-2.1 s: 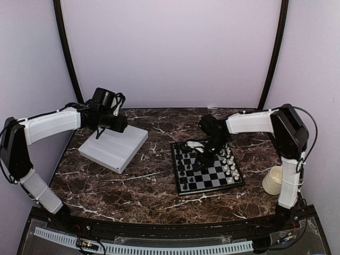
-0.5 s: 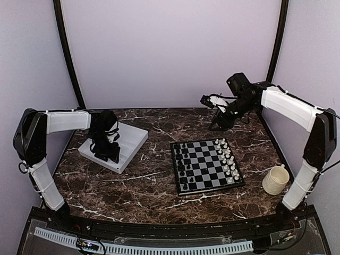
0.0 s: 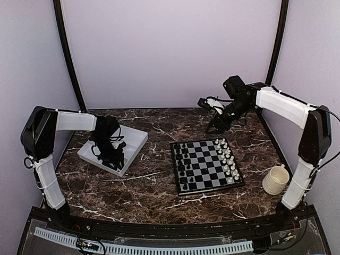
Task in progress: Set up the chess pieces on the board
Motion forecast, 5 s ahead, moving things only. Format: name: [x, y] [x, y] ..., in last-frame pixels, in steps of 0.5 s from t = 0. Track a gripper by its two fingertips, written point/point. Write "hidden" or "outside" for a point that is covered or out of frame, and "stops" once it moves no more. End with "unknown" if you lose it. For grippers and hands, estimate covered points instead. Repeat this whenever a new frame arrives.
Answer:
black chess pawn: [118, 170] [122, 172] hidden hidden hidden [109, 166] [107, 163] hidden hidden hidden hidden
left gripper: [115, 169]/[122, 169] [120, 165]/[124, 164] [121, 166]/[125, 165] [121, 172]/[125, 171] [117, 169]/[121, 170] [112, 162]/[117, 164] [106, 160]/[115, 163] [104, 160]/[112, 162] [107, 160]/[112, 161] [108, 159]/[112, 159] [118, 153]/[122, 152]
right gripper: [206, 132]/[211, 133] [205, 133]/[210, 133] [204, 134]/[209, 134] [202, 135]/[207, 135] [202, 135]/[207, 136] [201, 136]/[206, 137] [201, 137]/[205, 137] [201, 137]/[205, 137] [200, 137]/[204, 138] [199, 136]/[203, 137] [199, 130]/[202, 131]

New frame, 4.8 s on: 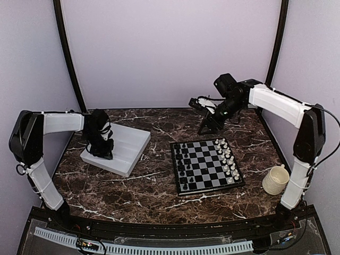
left gripper: [107, 158]/[112, 159] [137, 145]/[139, 141] [155, 160]/[157, 157] [161, 169]/[164, 166] [160, 171]/[164, 167] [159, 171]/[163, 168] [158, 169]/[162, 165] [156, 152]/[159, 150] [171, 142]/[173, 139] [174, 144]/[176, 142] [177, 144]/[179, 141]
right gripper: [198, 133]/[202, 134] [199, 125]/[202, 126] [181, 151]/[185, 152] [166, 167]/[171, 169] [164, 167]/[169, 170] [163, 168]/[168, 170] [164, 166]/[168, 169] [175, 154]/[179, 156] [177, 145]/[179, 147] stops

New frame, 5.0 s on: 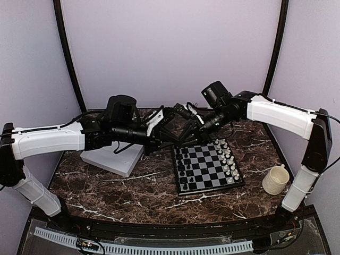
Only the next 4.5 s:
left gripper: [177, 144]/[180, 141] [184, 142]/[187, 140] [200, 168]/[204, 167] [192, 185]/[196, 184] [190, 185]/[195, 184] [190, 185]/[194, 184] [190, 185]/[194, 184] [186, 180]/[194, 177] [162, 154]/[173, 146] [126, 124]/[134, 108]
right gripper: [177, 143]/[179, 146] [206, 140]/[208, 143] [230, 139]/[231, 142] [229, 139]/[230, 142] [228, 140]/[229, 142] [228, 140]/[229, 142] [228, 140]/[229, 143] [231, 130]/[230, 136] [240, 105]/[238, 116] [244, 96]/[251, 106]

